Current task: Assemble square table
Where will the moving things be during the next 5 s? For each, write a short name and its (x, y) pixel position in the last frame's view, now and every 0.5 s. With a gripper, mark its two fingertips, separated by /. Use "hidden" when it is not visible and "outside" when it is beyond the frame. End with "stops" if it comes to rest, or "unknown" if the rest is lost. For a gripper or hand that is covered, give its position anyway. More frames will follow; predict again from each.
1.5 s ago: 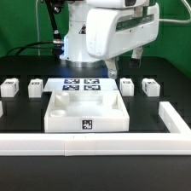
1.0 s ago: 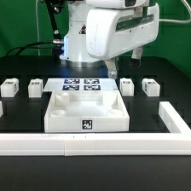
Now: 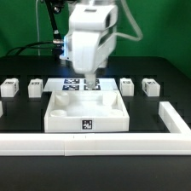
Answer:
white square tabletop: (87, 111) (86, 112) (85, 113) (85, 114) (94, 116) (128, 121) (129, 121) stops
gripper: (99, 83)/(108, 73) (78, 107)/(78, 96) (77, 104)/(78, 100) (77, 103)/(77, 101) (84, 104)/(84, 103) (116, 110)/(116, 109) (115, 110)/(115, 109) (116, 116)/(114, 104) (116, 116)/(114, 104) (126, 93)/(132, 84) (138, 84)/(154, 78)

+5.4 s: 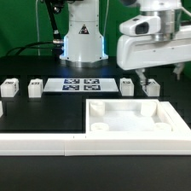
white table leg: (151, 87) (151, 87) (151, 87) (151, 87) (153, 87) (156, 87) (152, 70) (149, 59) (158, 59) (166, 63) (163, 69)
gripper: (141, 84)/(164, 80) (154, 83)/(179, 80) (146, 81)/(171, 80) (146, 85)/(169, 85) (146, 88)/(170, 89) (153, 88)/(163, 89) (152, 83)/(163, 83) (142, 57)/(155, 57) (156, 56)/(171, 54) (161, 59)/(176, 57) (169, 56)/(185, 54)

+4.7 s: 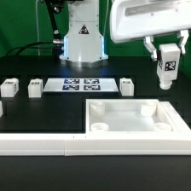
white table leg: (168, 64) (160, 72) (155, 78) (160, 85) (168, 96) (168, 101) (167, 105) (167, 107) stops
gripper: (162, 59)/(177, 57) (168, 56)/(184, 54) (149, 71)/(165, 69) (157, 80)/(173, 78) (161, 89)/(177, 88) (160, 98)/(176, 96) (161, 100)/(177, 99) (154, 102)/(182, 100) (150, 103)/(185, 99) (155, 95)/outside (151, 100)/(188, 95)

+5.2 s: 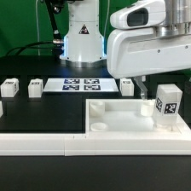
white table leg: (167, 107) (167, 107) (166, 107) (165, 108) (163, 107) (163, 107) (166, 107) stops
gripper: (152, 98)/(188, 92) (147, 107)/(183, 101) (154, 107)/(176, 103) (157, 105)/(174, 105) (157, 103)/(173, 107) (161, 103)/(170, 107) (167, 102)/(174, 107) (155, 94)/(188, 103) (152, 99)/outside (160, 99)/(179, 101) (161, 98)/(175, 103)

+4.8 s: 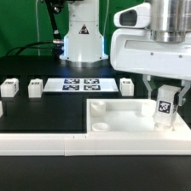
gripper: (159, 99)/(176, 103) (162, 98)/(170, 104) (160, 97)/(166, 105) (157, 96)/(182, 106) (155, 99)/outside (163, 101)/(179, 104) (166, 101)/(179, 106) (175, 102)/(178, 109) (157, 101)/(185, 111) (150, 104)/(187, 108) (153, 105)/(182, 108)

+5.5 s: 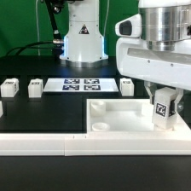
gripper: (160, 105)/(174, 109) (168, 106)/(170, 111) (163, 102)/(181, 112) (156, 104)/(186, 112) (153, 107)/(185, 109) (160, 107)/(174, 110) (169, 107)/(171, 113) (161, 107)/(176, 115) (151, 107)/(183, 114) (152, 110)/(186, 111) (158, 110)/(174, 112)

